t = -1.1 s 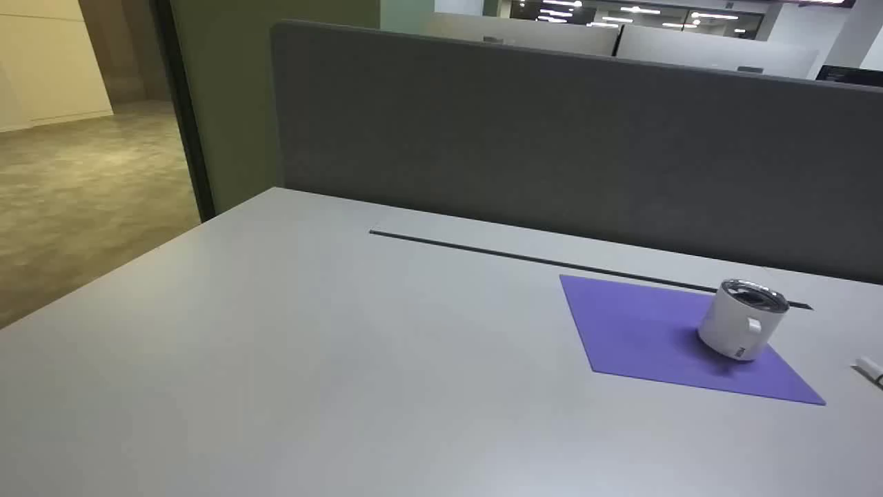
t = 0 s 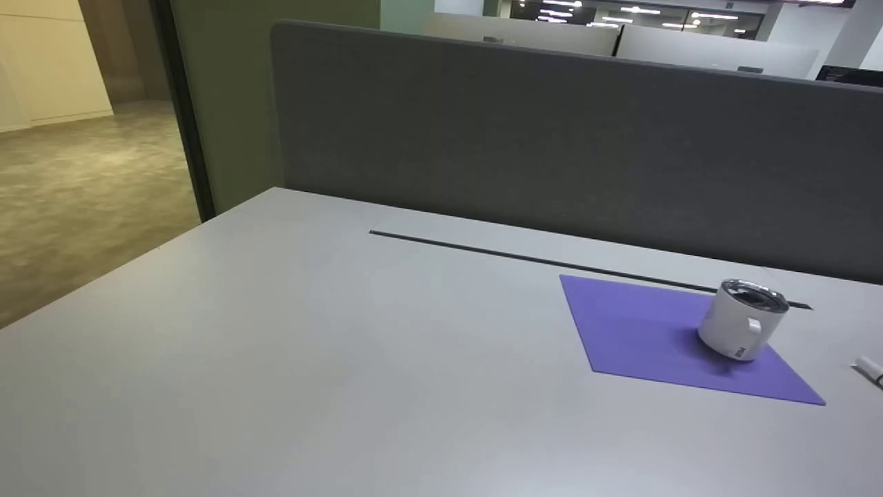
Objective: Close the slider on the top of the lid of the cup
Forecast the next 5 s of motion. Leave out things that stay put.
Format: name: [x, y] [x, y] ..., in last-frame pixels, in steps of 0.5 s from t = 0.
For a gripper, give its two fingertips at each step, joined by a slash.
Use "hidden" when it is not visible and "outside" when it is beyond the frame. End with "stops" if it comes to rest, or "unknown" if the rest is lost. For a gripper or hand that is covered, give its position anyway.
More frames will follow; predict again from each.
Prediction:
black robot gripper: outside outside outside outside outside [792, 240]/[813, 241] [782, 258]/[795, 260] [773, 272]/[781, 276] [767, 279]/[774, 283] [760, 287]/[767, 291] [756, 292]/[763, 296]

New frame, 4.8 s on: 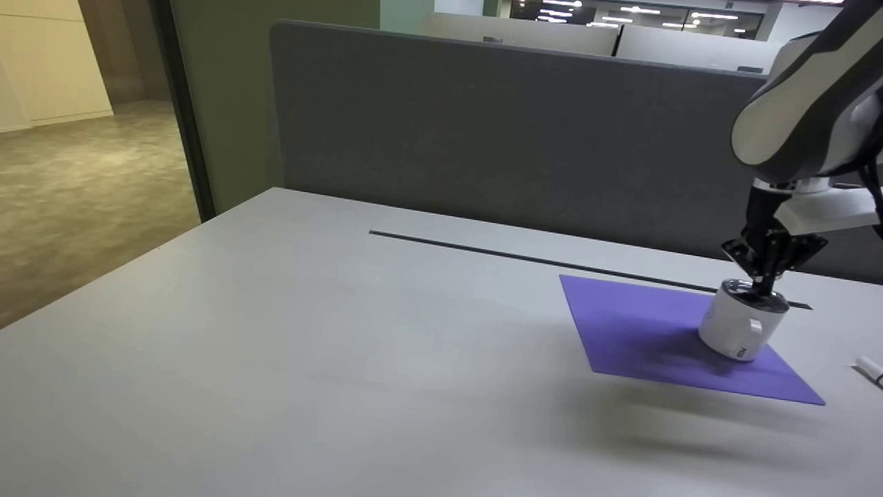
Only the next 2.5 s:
black robot gripper: [756, 291]/[763, 295] [755, 293]/[762, 297] [754, 294]/[761, 298] [749, 296]/[756, 299] [769, 273]/[777, 277] [760, 238]/[790, 245]

